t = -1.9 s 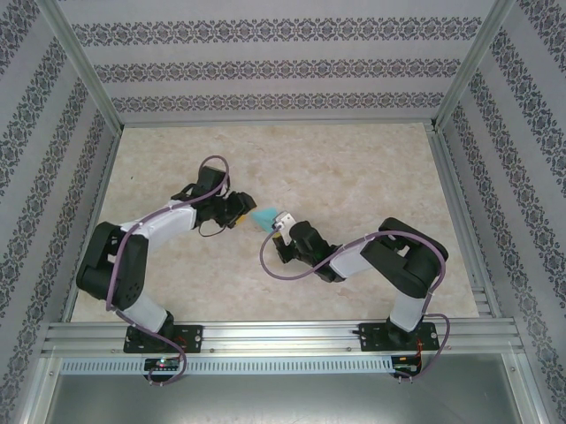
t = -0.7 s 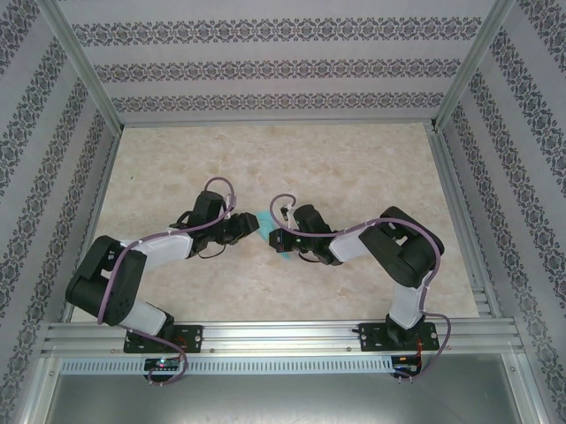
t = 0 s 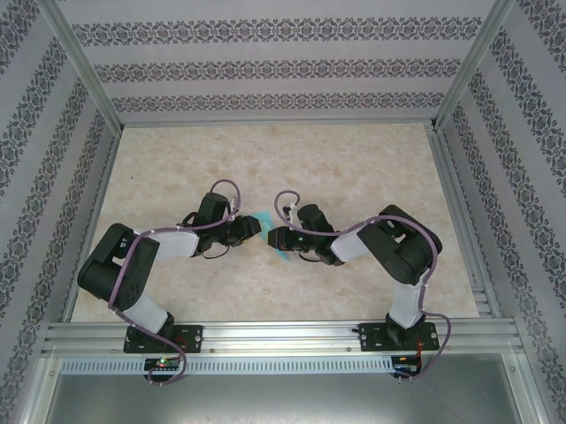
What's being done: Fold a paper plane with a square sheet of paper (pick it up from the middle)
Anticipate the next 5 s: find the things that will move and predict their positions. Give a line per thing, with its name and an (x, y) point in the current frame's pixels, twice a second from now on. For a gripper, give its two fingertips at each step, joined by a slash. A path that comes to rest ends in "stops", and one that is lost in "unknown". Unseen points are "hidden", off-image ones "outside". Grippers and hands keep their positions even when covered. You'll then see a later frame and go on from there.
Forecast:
robot's left gripper: (255, 234)/(261, 229) (258, 232)/(263, 228) (261, 229)/(265, 227) (261, 229)/(263, 228) (261, 229)/(263, 228) (262, 228)/(264, 227) (262, 228)/(264, 227) (262, 229)/(264, 228) (263, 229)/(265, 227) (268, 232)/(271, 230) (267, 238)/(269, 237)
robot's right gripper: (266, 238)/(268, 239) (267, 239)/(267, 239) (264, 238)/(265, 238) (263, 237)/(265, 238) (266, 240)/(270, 241) (270, 243)/(272, 243) (269, 243)/(273, 244) (274, 248)/(276, 248) stops

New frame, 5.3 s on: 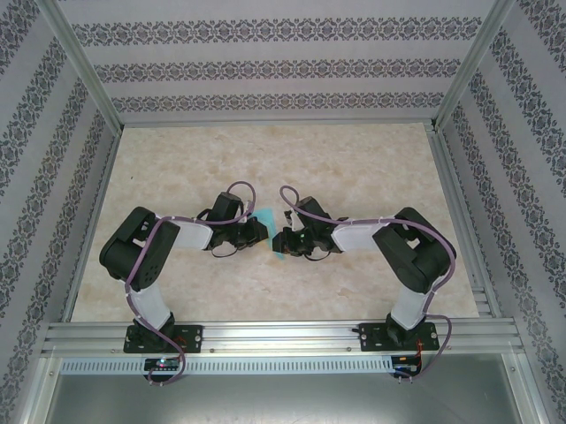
robot's right gripper: (272, 249)/(276, 251) (276, 252)/(278, 252) (276, 255)/(278, 256) (277, 260)/(279, 261) (280, 253)/(284, 254) (277, 252)/(280, 253) (276, 256)/(276, 256) (275, 257)/(276, 257) (274, 250)/(278, 251) (273, 256)/(276, 256) (272, 260)/(273, 261)

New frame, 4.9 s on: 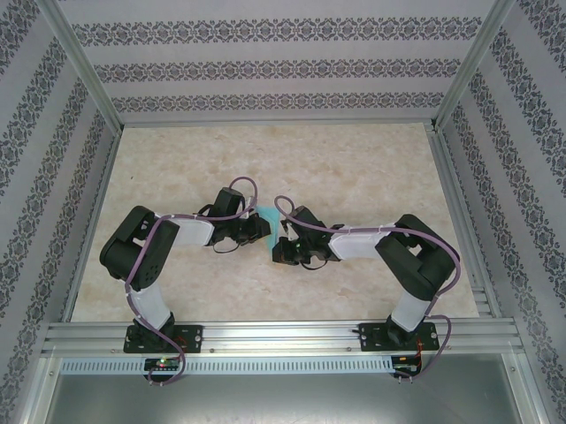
robot's right gripper: (273, 260)/(274, 260) (273, 260)/(273, 260) (286, 260)/(286, 260) (286, 262)/(286, 261) (285, 262)/(285, 262) (285, 257)/(288, 257) (276, 247)/(277, 247) (274, 255)/(274, 255) (277, 258)/(277, 258) stops

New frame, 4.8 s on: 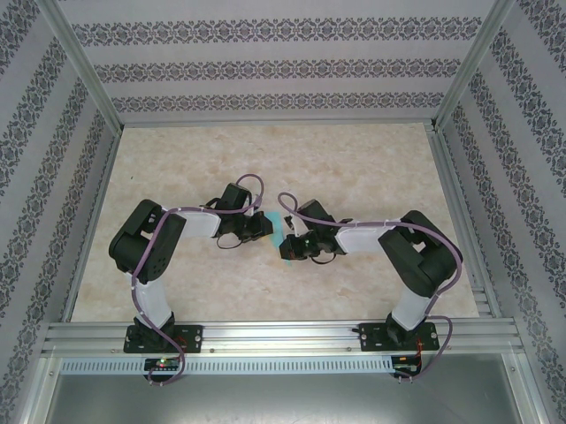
robot's left gripper: (270, 233)/(272, 232) (270, 233)/(272, 232) (270, 233)/(272, 232) (271, 227)/(275, 226) (268, 232)/(272, 231) (268, 229)/(271, 229) (267, 224)/(270, 224) (259, 216)/(262, 215) (248, 197)/(252, 196) (246, 212)/(260, 210) (263, 222)/(267, 222)
robot's right gripper: (280, 255)/(280, 255) (289, 270)/(289, 270) (274, 243)/(275, 243) (278, 248)/(278, 248) (278, 248)/(278, 248) (279, 248)/(279, 248) (280, 248)/(280, 248) (280, 248)/(280, 248) (280, 248)/(282, 248) (294, 221)/(311, 226) (289, 241)/(294, 241)

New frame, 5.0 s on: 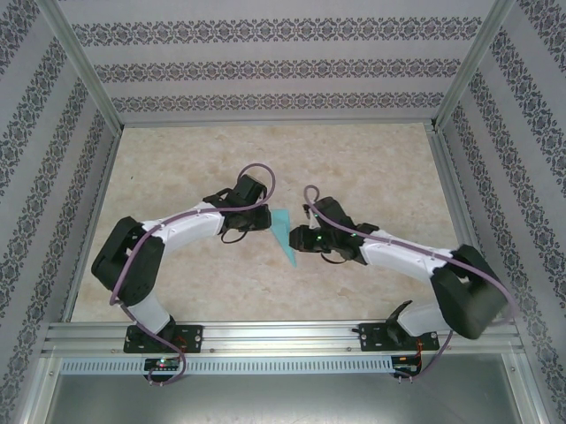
robot's left gripper: (263, 222)/(267, 221) (271, 227)/(274, 227) (273, 223)/(275, 223) (270, 219)/(272, 219) (264, 211)/(266, 210) (264, 204)/(266, 204) (256, 198)/(261, 197) (253, 205)/(271, 203) (275, 218)/(298, 220) (276, 232)/(285, 232) (275, 224)/(276, 224)
robot's right gripper: (290, 241)/(295, 241) (282, 241)/(283, 241) (284, 244)/(285, 244) (286, 244)/(287, 244) (286, 244)/(287, 244) (286, 243)/(287, 244) (288, 244)/(293, 245) (316, 213)/(335, 219) (335, 224)/(357, 234) stops

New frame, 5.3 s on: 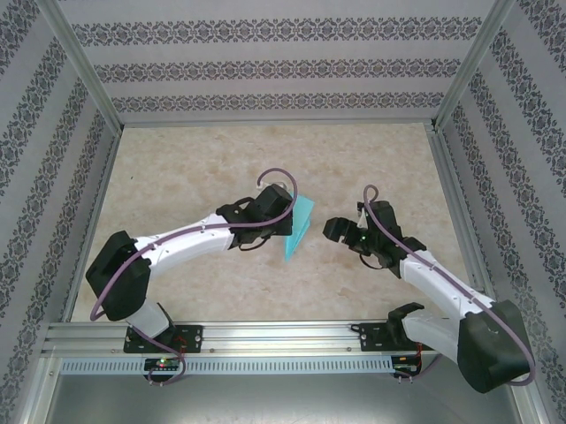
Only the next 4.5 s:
turquoise folded paper: (295, 222) (294, 227) (293, 233) (293, 237) (293, 237) (293, 238) (296, 237) (299, 237) stops
robot's left gripper: (285, 221)/(285, 221) (288, 237)/(288, 237) (284, 237)/(285, 237) (281, 240)/(281, 240) (281, 241)/(281, 241) (280, 241)/(280, 241) (279, 242)/(281, 241) (245, 237)/(265, 230) (231, 240)/(257, 231) (228, 242)/(256, 232)
robot's right gripper: (325, 229)/(345, 238) (308, 237)/(327, 243) (295, 243)/(307, 245) (289, 241)/(303, 243) (290, 247)/(304, 248) (288, 252)/(298, 253) (293, 253)/(295, 253) (306, 247)/(306, 247) stops

